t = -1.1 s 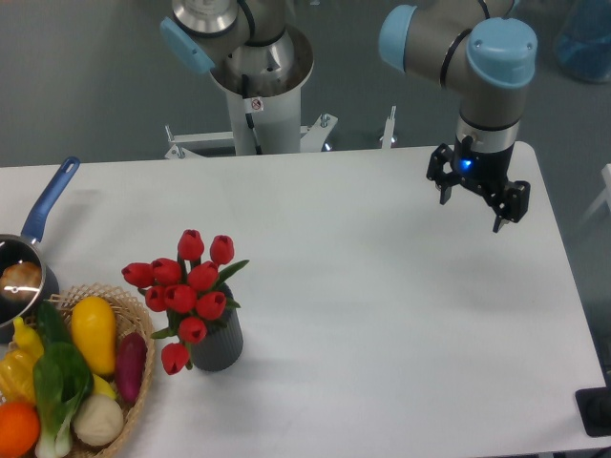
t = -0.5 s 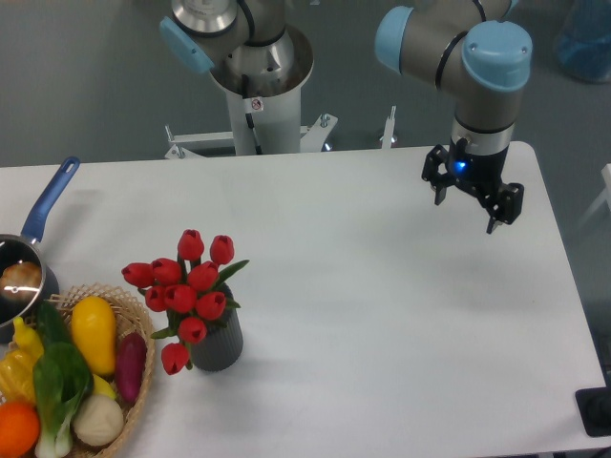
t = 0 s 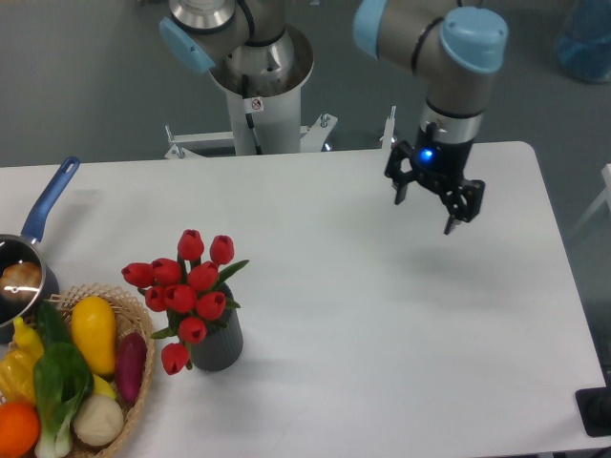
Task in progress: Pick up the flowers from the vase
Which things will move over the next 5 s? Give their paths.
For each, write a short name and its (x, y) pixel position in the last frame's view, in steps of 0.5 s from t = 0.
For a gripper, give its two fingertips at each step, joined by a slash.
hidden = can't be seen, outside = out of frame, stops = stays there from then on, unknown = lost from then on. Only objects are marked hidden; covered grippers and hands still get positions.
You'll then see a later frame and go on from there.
red tulip bouquet: (187, 298) (187, 298) (187, 298) (187, 298) (185, 298) (182, 297) (178, 295) (177, 290) (184, 273) (201, 250) (262, 243)
gripper: (448, 230)/(403, 203) (383, 228)/(339, 200) (288, 262)/(247, 224) (240, 281)/(202, 235) (231, 294)/(195, 246) (209, 292)/(192, 269) (200, 278)/(200, 278) (202, 271)/(202, 271) (201, 256)/(201, 256) (217, 228)/(217, 228) (258, 203)/(258, 203)

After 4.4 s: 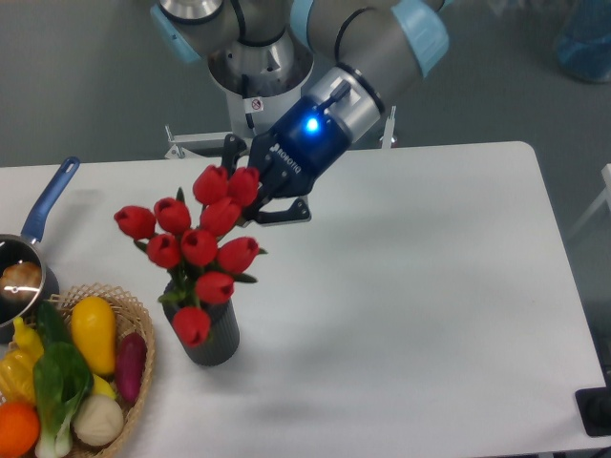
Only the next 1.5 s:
red tulip bouquet: (195, 251) (255, 244) (315, 237) (358, 239)
gripper: (213, 232)/(213, 232) (252, 205)/(252, 205) (319, 204)/(319, 204) (359, 222)/(359, 222)

